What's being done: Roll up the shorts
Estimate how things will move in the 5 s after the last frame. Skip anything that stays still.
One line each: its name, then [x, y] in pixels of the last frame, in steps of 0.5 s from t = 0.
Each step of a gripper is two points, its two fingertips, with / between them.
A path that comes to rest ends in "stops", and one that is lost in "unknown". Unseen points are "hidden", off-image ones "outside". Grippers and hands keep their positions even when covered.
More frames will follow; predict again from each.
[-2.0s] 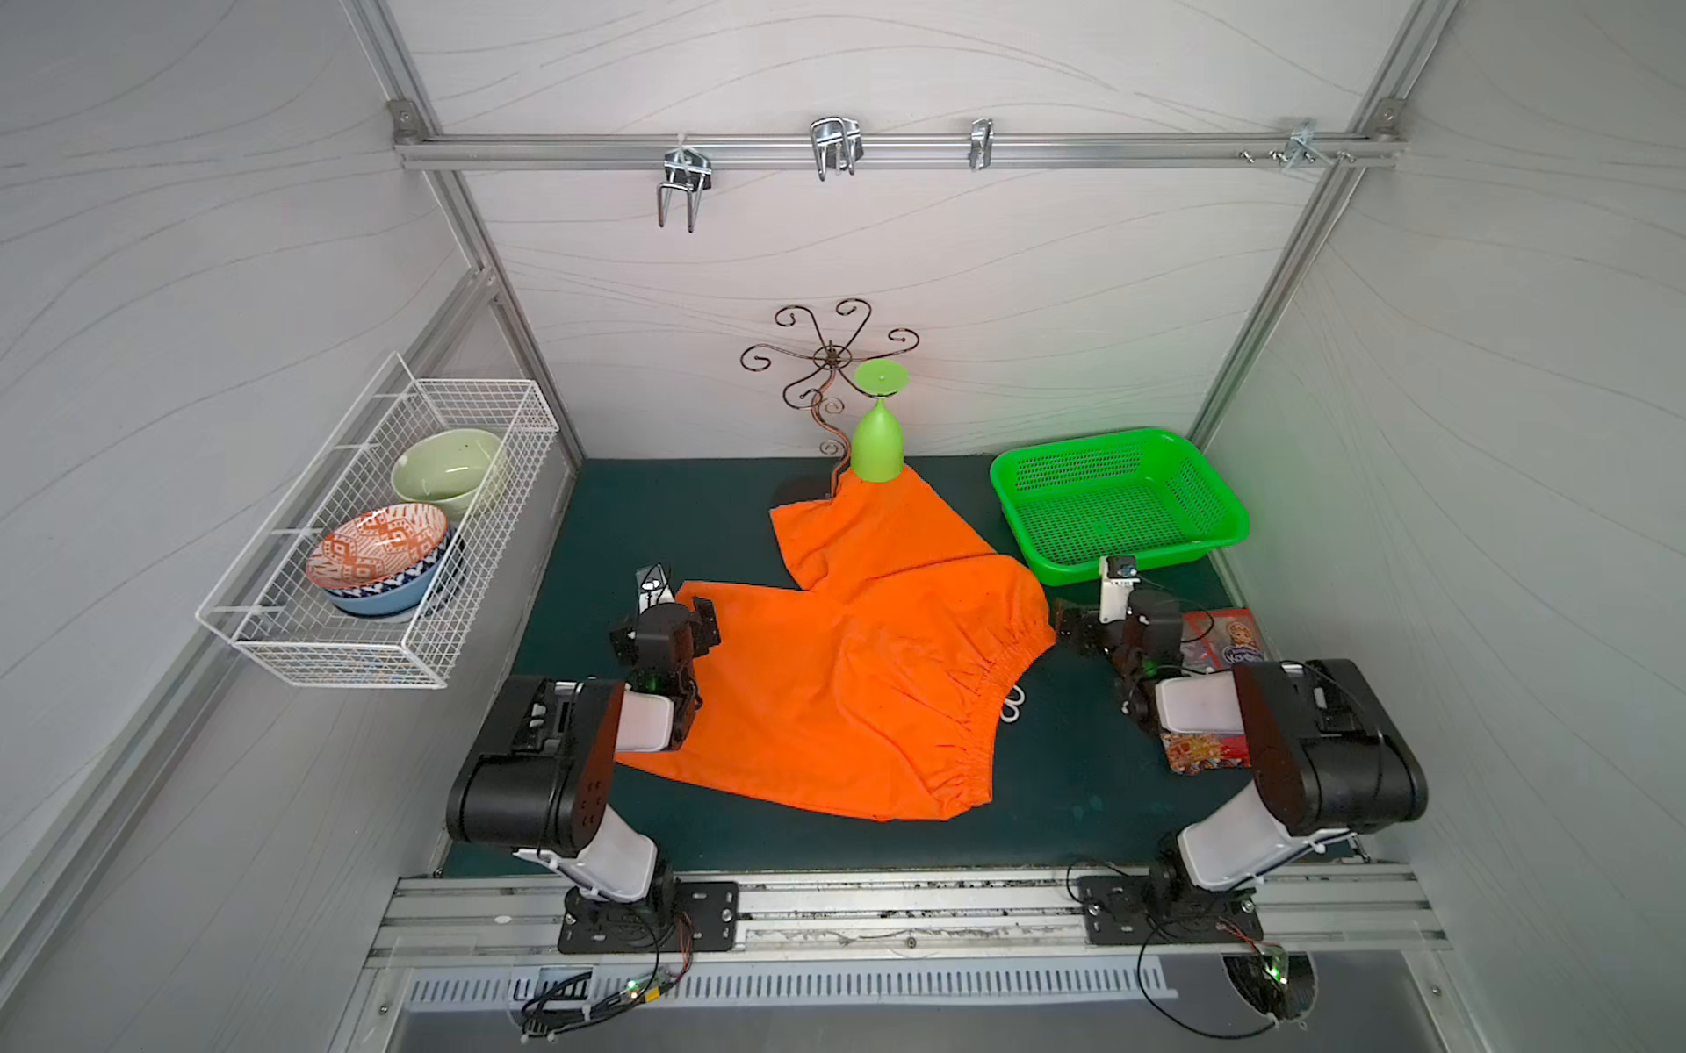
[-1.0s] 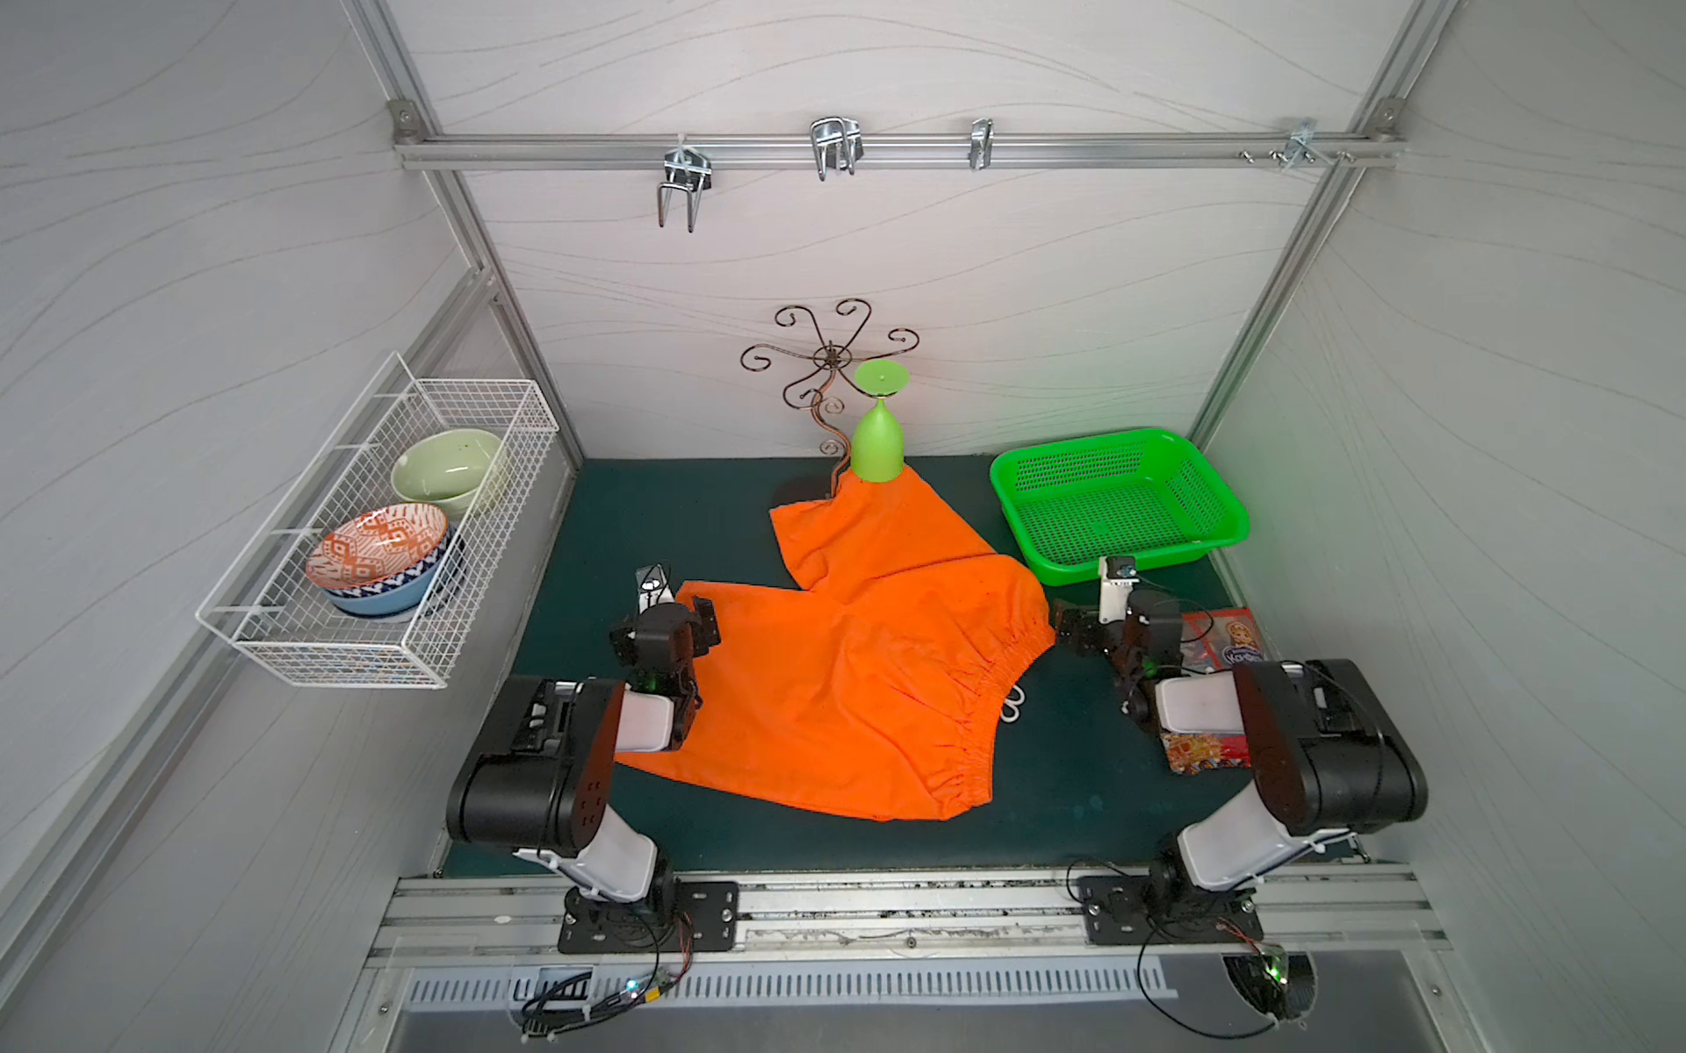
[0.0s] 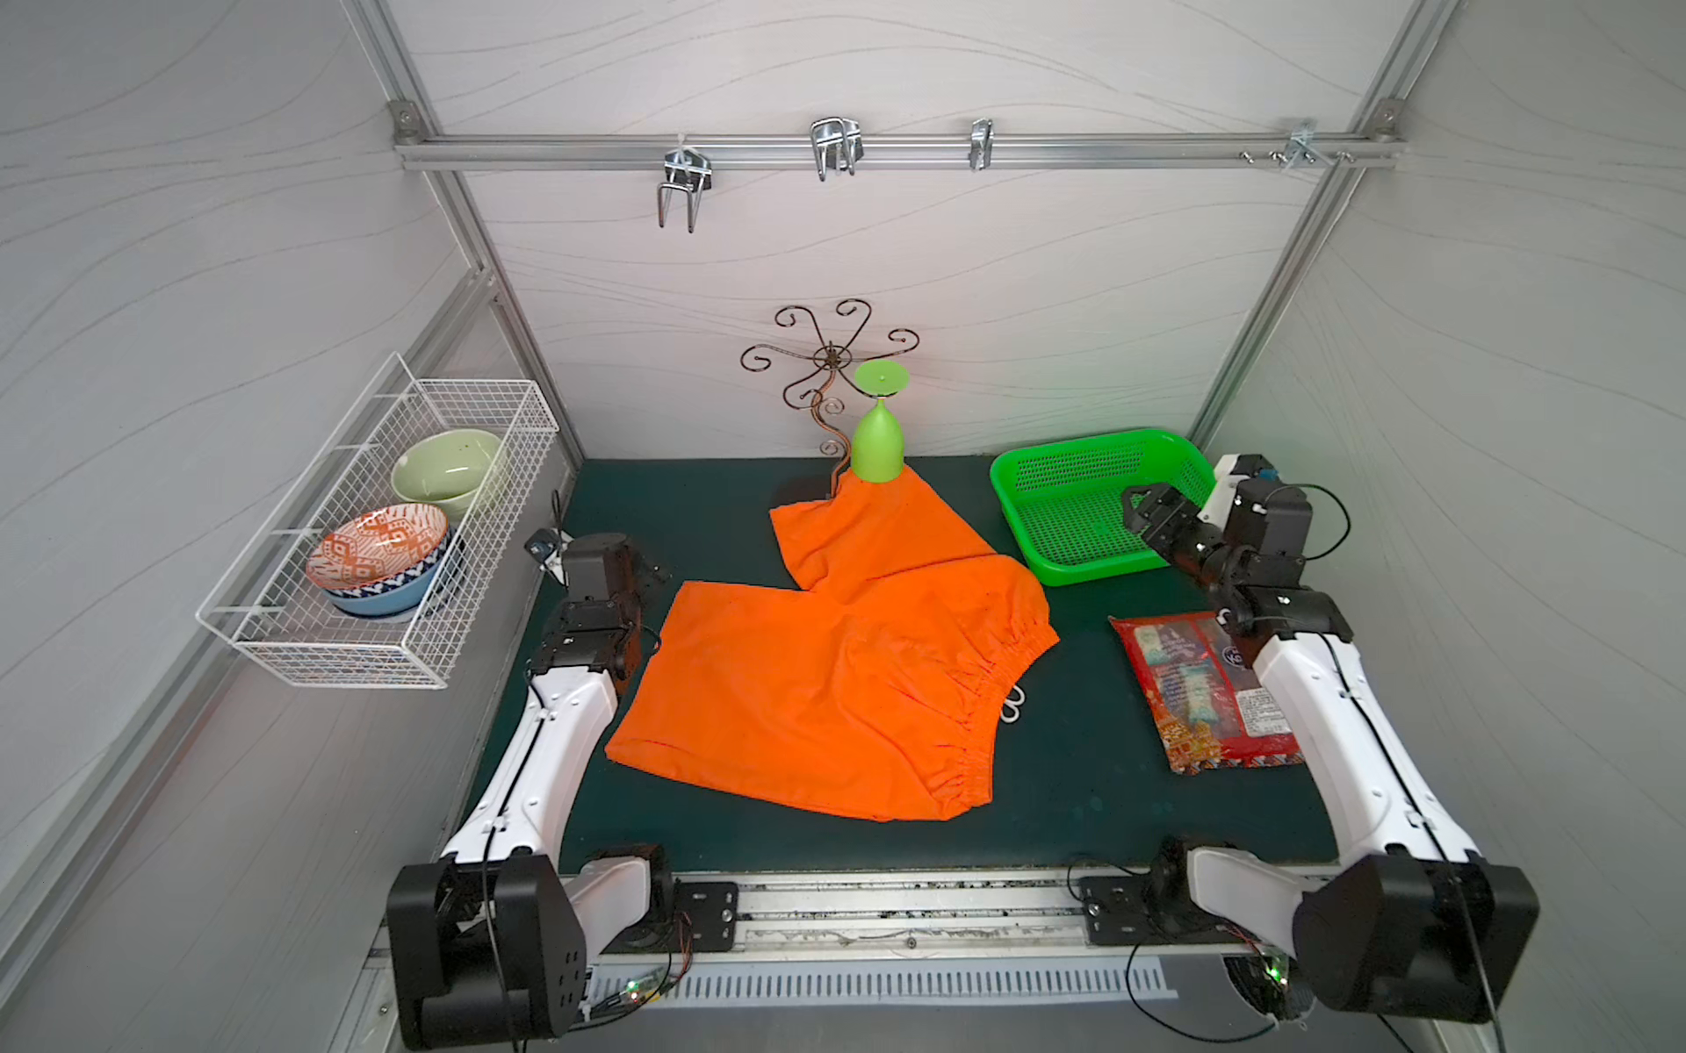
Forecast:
orange shorts: [848, 666] [848, 666] [848, 666] [848, 666] [853, 663] [874, 647] [881, 664] [884, 680] [894, 663] [918, 638] [940, 630]
robot's left gripper: [599, 591]/[641, 552] [612, 736]/[645, 696] [611, 771]/[642, 734] [635, 759]/[641, 751] [646, 750]/[646, 749] [647, 695]/[648, 694] [630, 679]/[631, 678] [611, 653]/[612, 652] [682, 560]/[683, 559] [803, 484]/[805, 484] [811, 465]/[813, 465]
robot's right gripper: [1127, 490]/[1166, 520] [996, 682]/[1043, 691] [989, 794]/[1039, 793] [958, 802]/[1008, 798] [964, 783]/[986, 783] [995, 758]/[997, 758] [995, 807]/[997, 806] [982, 821]/[983, 820] [1014, 777]/[1016, 778] [1072, 752]/[1074, 753] [1107, 723]/[1108, 724]

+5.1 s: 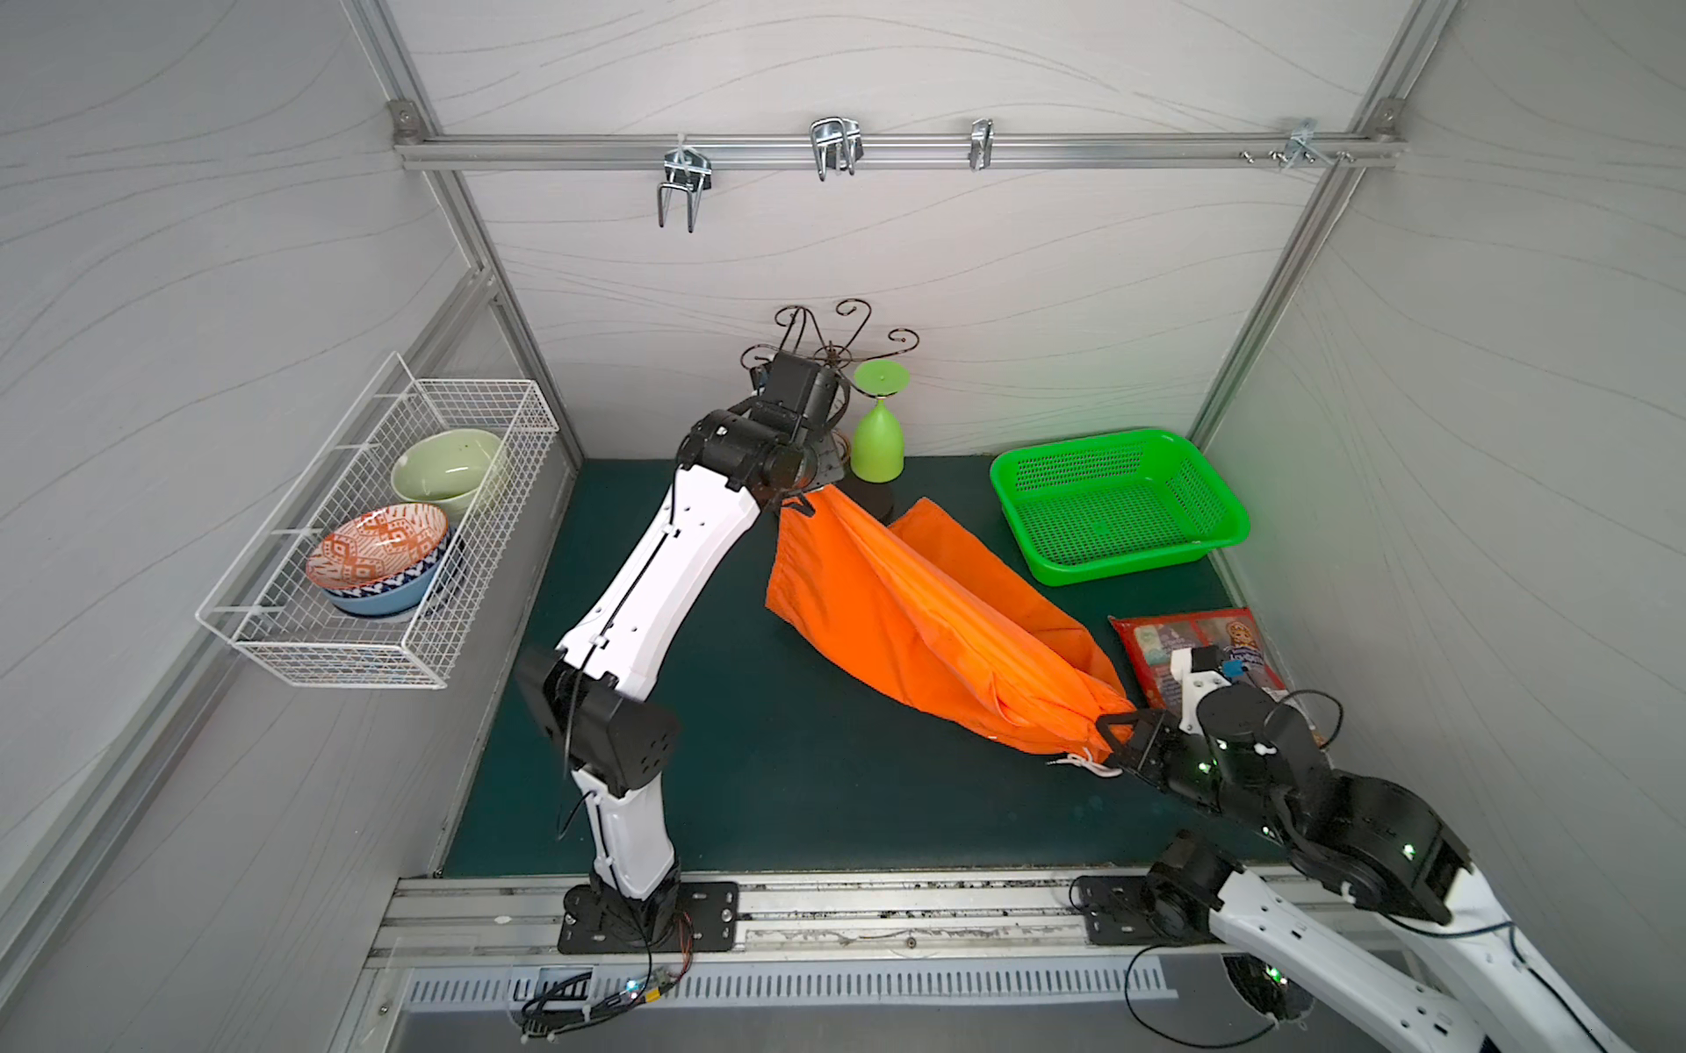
orange shorts: [943, 629] [898, 646] [894, 660] [924, 661] [936, 659] [943, 653] [948, 648] stops
robot's left gripper: [802, 463]/[803, 462] [661, 484]/[662, 484] [696, 502]/[697, 501] [820, 486]/[822, 486] [850, 478]/[851, 478] [880, 481]/[881, 481] [892, 483]/[893, 483] [874, 459]/[875, 459] [870, 465]/[916, 468] [835, 562]/[875, 561] [827, 615]/[862, 611]
robot's right gripper: [1103, 721]/[1105, 722] [1002, 749]/[1003, 749] [1006, 790]/[1008, 790] [1060, 792]/[1061, 793] [1089, 781]/[1090, 782] [1110, 779]/[1112, 781] [1133, 764]/[1135, 766] [1187, 738]/[1216, 768] [1120, 715]/[1165, 740] [1042, 726]/[1066, 734] [1010, 774]/[1033, 779]

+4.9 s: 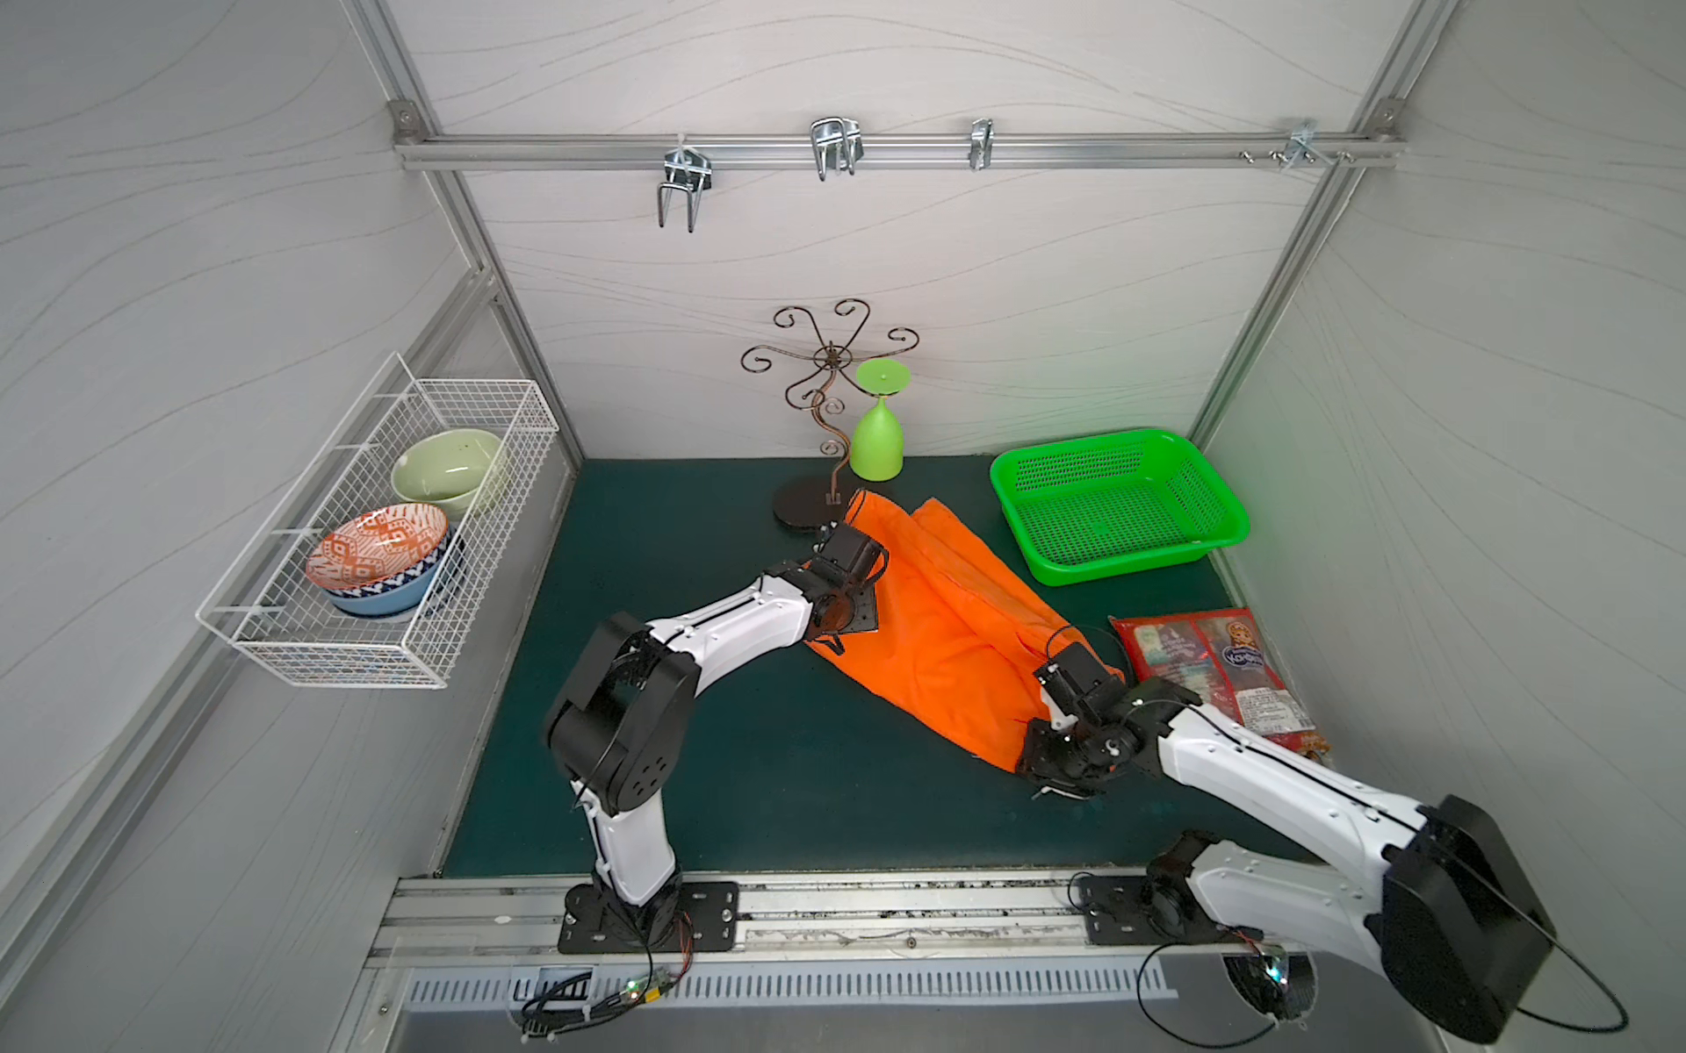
orange shorts: [948, 637] [948, 637] [951, 640] [947, 640] [925, 637] [923, 640] [922, 642] [925, 643] [927, 656] stops
robot's left gripper: [829, 612]/[867, 608] [788, 614]/[822, 606] [782, 633]/[823, 621] [766, 647]/[804, 631] [729, 642]/[767, 623] [766, 659]/[807, 647] [777, 671]/[816, 658] [778, 657]/[816, 642] [785, 645]/[822, 629] [801, 651]/[838, 638] [805, 656]/[827, 650]
robot's right gripper: [1018, 769]/[1041, 775] [944, 767]/[970, 768] [1018, 721]/[1057, 734] [932, 741]/[967, 745] [858, 724]/[890, 723] [944, 672]/[988, 667] [997, 704]/[1039, 698] [1004, 690]/[1006, 690] [1042, 745]/[1044, 746] [1050, 751]/[1052, 752] [1023, 772]/[1025, 773]

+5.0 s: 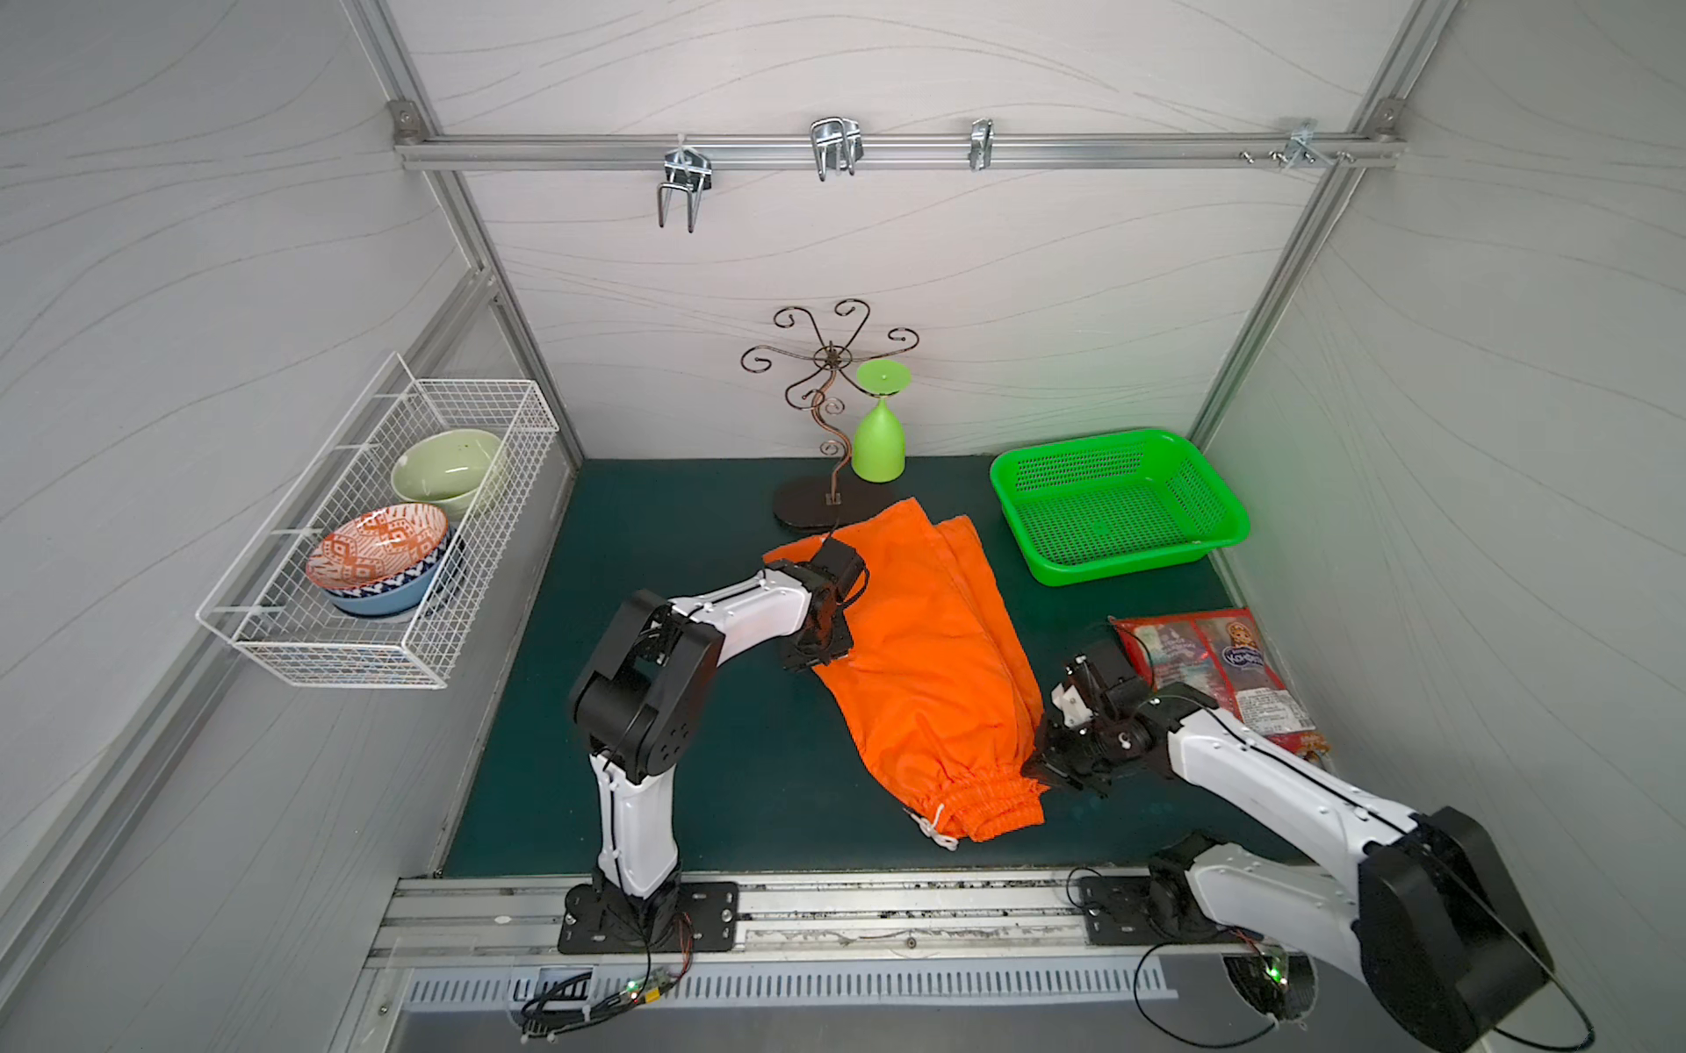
orange shorts: [925, 661] [901, 653] [882, 648] stops
robot's left gripper: [806, 659]/[829, 652] [789, 620]/[809, 614] [753, 608]/[797, 598] [841, 674]/[891, 687] [878, 711]/[932, 734] [898, 730]/[922, 743] [894, 732]/[895, 732] [874, 688]/[875, 689] [885, 711]/[928, 747] [905, 758]/[925, 776] [849, 672]/[852, 675]
robot's right gripper: [1026, 770]/[1028, 771] [951, 777]/[953, 778] [901, 756]/[925, 760] [967, 594]/[994, 608] [928, 522]/[955, 535] [921, 507]/[948, 516] [922, 522]/[924, 523] [946, 495]/[946, 496] [969, 508]/[969, 508] stops

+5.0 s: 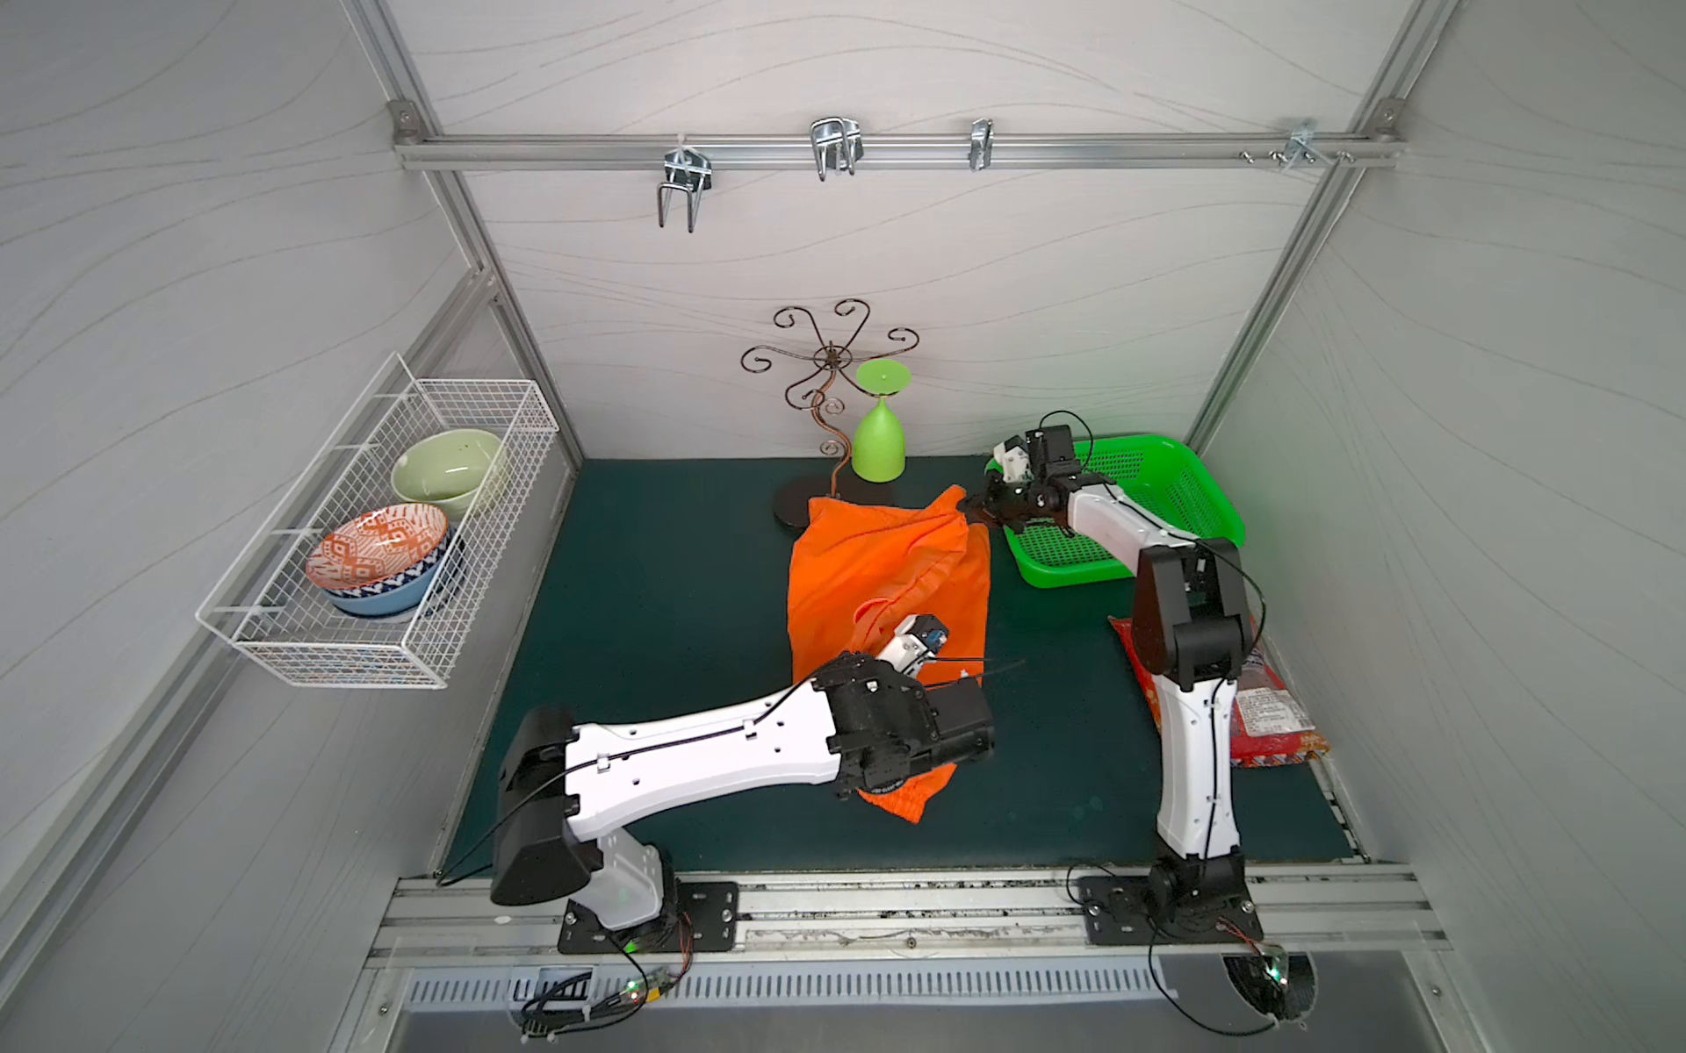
robot's left gripper: [849, 672]/[852, 675] [877, 755]/[878, 758] [899, 761]/[911, 807] [865, 712]/[896, 750] [788, 729]/[827, 742] [782, 743]/[839, 746] [797, 766]/[852, 759] [832, 747]/[836, 745] [828, 731]/[832, 729] [828, 726]/[831, 723] [797, 736]/[810, 723]
robot's right gripper: [959, 506]/[959, 506] [970, 513]/[970, 513] [968, 512]/[985, 518] [959, 518]/[971, 521] [921, 650]/[923, 650] [928, 782]/[928, 782] [905, 777]/[905, 777] [900, 773]/[911, 770] [853, 822]/[889, 759] [846, 788]/[877, 741] [858, 778]/[860, 772]

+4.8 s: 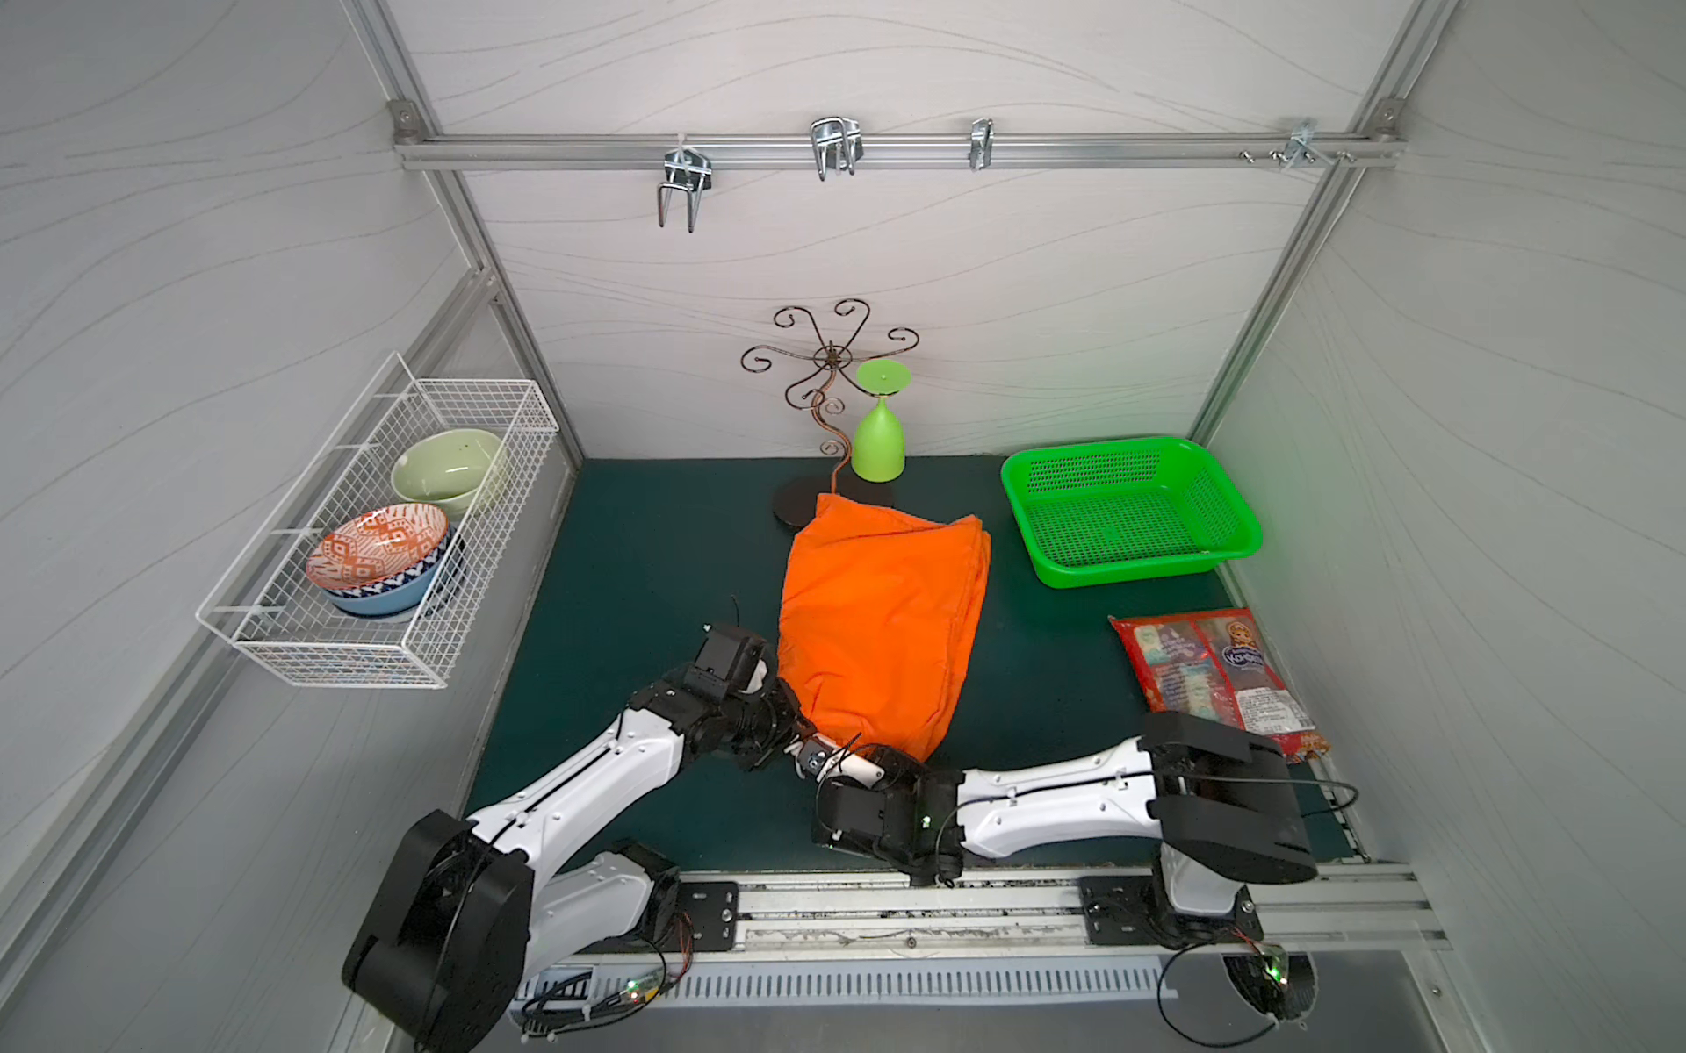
robot's left gripper: [811, 729]/[814, 726] [768, 735]/[791, 711] [741, 737]/[766, 713] [729, 730]/[767, 697] [758, 751]/[794, 718] [777, 719]/[803, 695] [789, 711]/[791, 709] stops
robot's right gripper: [865, 764]/[869, 758] [854, 784]/[857, 777] [847, 754]/[850, 751] [843, 753]/[846, 753] [840, 753]/[844, 753] [838, 751]/[842, 751] [853, 745]/[864, 745] [883, 741]/[896, 735] [886, 724]/[910, 697] [849, 798]/[865, 725] [844, 762]/[850, 716]

